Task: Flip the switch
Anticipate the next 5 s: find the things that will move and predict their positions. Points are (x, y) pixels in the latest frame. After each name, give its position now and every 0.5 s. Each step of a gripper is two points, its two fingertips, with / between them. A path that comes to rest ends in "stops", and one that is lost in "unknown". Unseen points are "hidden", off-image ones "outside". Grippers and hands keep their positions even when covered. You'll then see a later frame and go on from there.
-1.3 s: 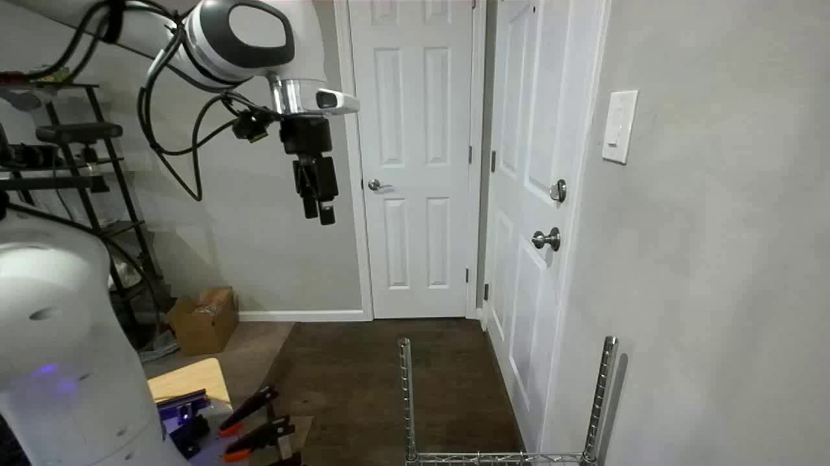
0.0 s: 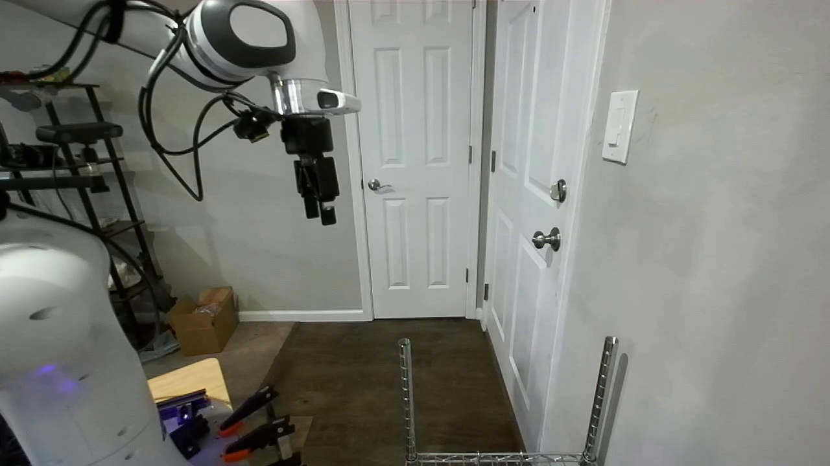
black robot gripper: (329, 224)/(313, 217) (375, 226)/(363, 221) (420, 229)/(413, 225) (464, 222)/(460, 219) (506, 196)/(502, 193) (530, 177)/(526, 174) (545, 160)/(541, 158) (569, 146)/(565, 143) (599, 131)/(595, 129) (610, 133)/(606, 131) (610, 137)/(606, 134)

